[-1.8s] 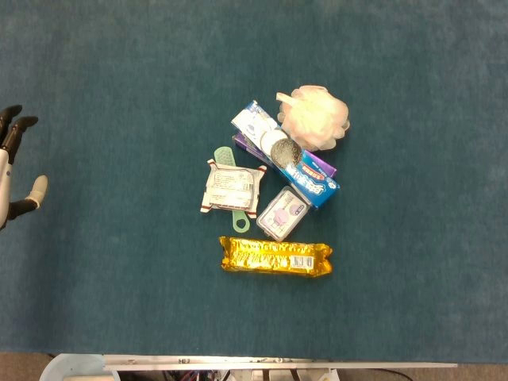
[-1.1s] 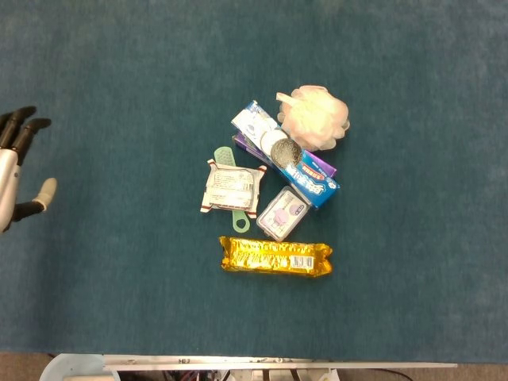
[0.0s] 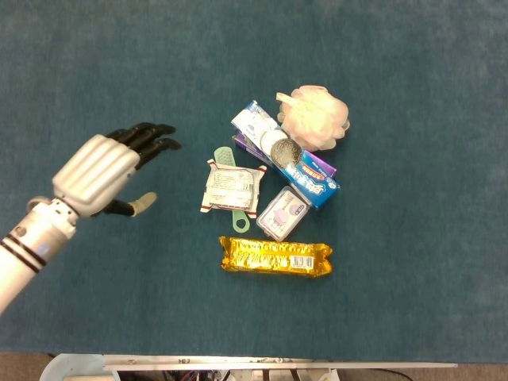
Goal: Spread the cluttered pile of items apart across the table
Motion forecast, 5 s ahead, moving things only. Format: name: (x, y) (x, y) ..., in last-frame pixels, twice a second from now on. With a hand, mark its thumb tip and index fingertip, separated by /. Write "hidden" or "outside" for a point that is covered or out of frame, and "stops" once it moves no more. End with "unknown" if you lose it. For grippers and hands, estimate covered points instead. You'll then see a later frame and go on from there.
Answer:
gold foil biscuit pack: (275, 257) (275, 257) (275, 257) (275, 257) (275, 257) (275, 257) (274, 258) (263, 257) (256, 256) stops
left robot hand: (153, 196)/(179, 146) (137, 189)/(160, 137) (96, 194)/(113, 138) (90, 199)/(107, 142) (84, 204)/(99, 146) (86, 206)/(102, 147) (84, 207)/(98, 149) (79, 207)/(93, 148) (78, 206)/(91, 148) (82, 207)/(96, 148) (83, 208)/(97, 148)
right robot hand: outside (490, 167)/(478, 113) (400, 207)/(348, 146) (375, 217)/(318, 161) (351, 236)/(288, 186) (362, 267)/(307, 234) (357, 285)/(312, 260) (321, 283)/(276, 258) (295, 264)/(245, 237) (317, 279)/(280, 242) (338, 306)/(317, 261)

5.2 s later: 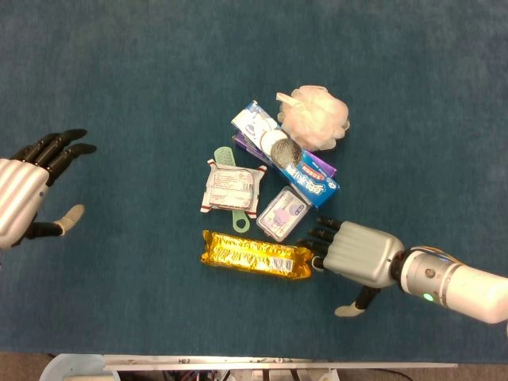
gold foil biscuit pack: (256, 256) (256, 256) (239, 253) (226, 251) (224, 250) (224, 250) (224, 250) (224, 250) (224, 252) (224, 248) (185, 218)
clear plastic floss case: (283, 214) (282, 214) (280, 211) (278, 209) (277, 209) (277, 209) (277, 209) (277, 209) (277, 209) (277, 205) (275, 201)
left robot hand: (81, 208)/(94, 148) (83, 207)/(97, 148) (84, 206)/(98, 148) (81, 201)/(95, 142) (92, 209)/(112, 148) (116, 233)/(144, 170) (149, 261)/(179, 202) (178, 276)/(207, 221) (200, 275)/(220, 229) (211, 266)/(223, 228) (171, 238)/(184, 201)
right robot hand: (337, 312)/(317, 267) (317, 309)/(304, 263) (282, 302)/(274, 252) (261, 287)/(249, 232) (296, 235)/(286, 167) (354, 179)/(351, 103) (390, 160)/(393, 82) (416, 152)/(424, 75) (431, 150)/(441, 75) (441, 148)/(452, 74) (442, 148)/(453, 74)

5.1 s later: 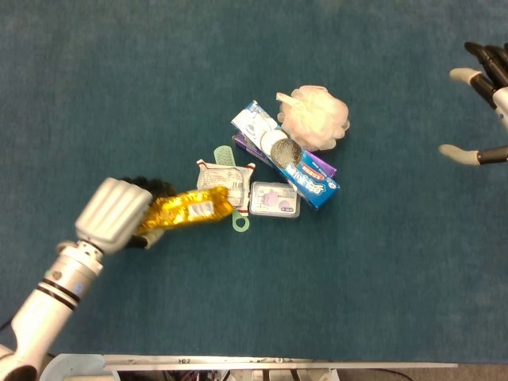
gold foil biscuit pack: (175, 211) (134, 182) (135, 193) stops
blue Oreo box: (285, 154) (285, 154) (285, 154) (285, 154) (285, 154) (285, 154) (283, 156) (275, 159) (265, 160) stops
left robot hand: (161, 231)/(175, 194) (121, 203)/(132, 166) (131, 206)/(150, 157) (152, 211)/(175, 159) (147, 216)/(171, 162) (139, 218)/(161, 163) (138, 219)/(160, 164) (138, 217)/(160, 162) (144, 213)/(169, 159) (169, 211)/(204, 164) (207, 210)/(255, 181)
right robot hand: (441, 148)/(452, 74) (441, 152)/(452, 76) (445, 151)/(456, 76) (440, 165)/(443, 98) (411, 182)/(404, 137) (377, 197)/(364, 166) (357, 213)/(341, 184) (329, 220)/(311, 189) (320, 197)/(302, 157) (369, 157)/(358, 113) (433, 138)/(428, 91)

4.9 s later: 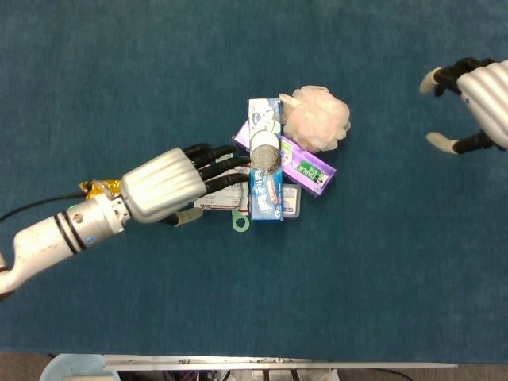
blue Oreo box: (265, 160) (265, 160) (265, 160) (265, 160) (248, 163) (221, 145) (151, 135) (123, 155) (123, 155) (129, 152) (134, 146)
left robot hand: (200, 211)/(248, 178) (237, 206)/(283, 193) (242, 198)/(302, 206) (242, 196)/(298, 203) (236, 196)/(277, 204) (213, 183)/(254, 186) (154, 175)/(194, 171) (127, 193)/(168, 189) (132, 188)/(176, 177) (137, 164)/(180, 131) (108, 142)/(138, 85)
right robot hand: (429, 137)/(424, 90) (448, 142)/(443, 96) (458, 143)/(454, 98) (470, 143)/(467, 100) (471, 141)/(468, 98) (465, 141)/(461, 97) (455, 145)/(449, 100) (452, 147)/(445, 102) (455, 147)/(449, 102) (450, 151)/(437, 104) (425, 156)/(397, 104)

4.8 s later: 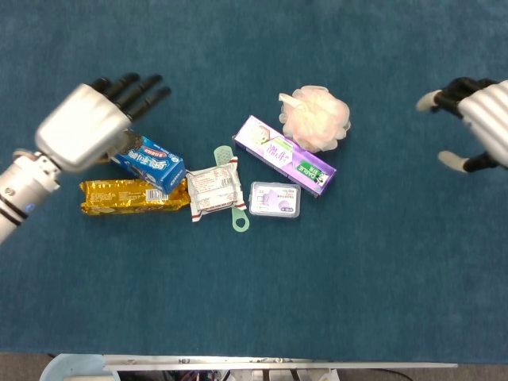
blue Oreo box: (129, 152) (142, 138) (152, 128) stops
pink bath pouf: (315, 119) (315, 119) (315, 119) (315, 119) (330, 120) (369, 117) (395, 116) (402, 118) stops
purple toothpaste box: (284, 156) (284, 156) (284, 156) (284, 156) (284, 156) (284, 156) (284, 156) (284, 156) (284, 156) (285, 155) (299, 143)
left robot hand: (129, 143)/(168, 91) (76, 140)/(94, 76) (30, 141)/(30, 68) (16, 160)/(14, 86) (23, 166)/(23, 93) (31, 169)/(32, 97) (33, 170)/(35, 98) (32, 169)/(32, 97) (29, 170)/(29, 97) (20, 172)/(17, 98) (21, 173)/(19, 99)
right robot hand: (441, 156)/(419, 107) (400, 156)/(363, 99) (362, 154)/(313, 92) (341, 148)/(295, 95) (348, 142)/(312, 98) (386, 134)/(355, 93) (381, 137)/(346, 89) (337, 156)/(295, 99) (290, 192)/(249, 148) (284, 203)/(241, 165) (314, 198)/(274, 160)

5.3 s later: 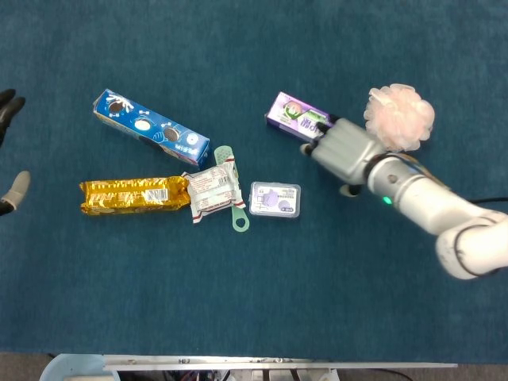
clear plastic floss case: (275, 200) (275, 200) (275, 200) (275, 200) (291, 196) (331, 186) (351, 181) stops
left robot hand: (25, 174)/(22, 100) (29, 173)/(28, 100) (29, 174)/(28, 100) (25, 176)/(23, 101) (22, 178)/(19, 103) (27, 179)/(25, 105) (37, 179)/(38, 105) (54, 185)/(62, 114) (74, 196)/(92, 128) (134, 218)/(175, 161) (177, 219)/(228, 180)
right robot hand: (343, 190)/(305, 150) (368, 171)/(337, 125) (311, 217)/(270, 175) (277, 243)/(234, 206) (289, 242)/(245, 208) (338, 225)/(296, 188) (360, 207)/(320, 162) (357, 197)/(318, 146) (354, 188)/(317, 135) (380, 160)/(352, 100) (395, 149)/(370, 85)

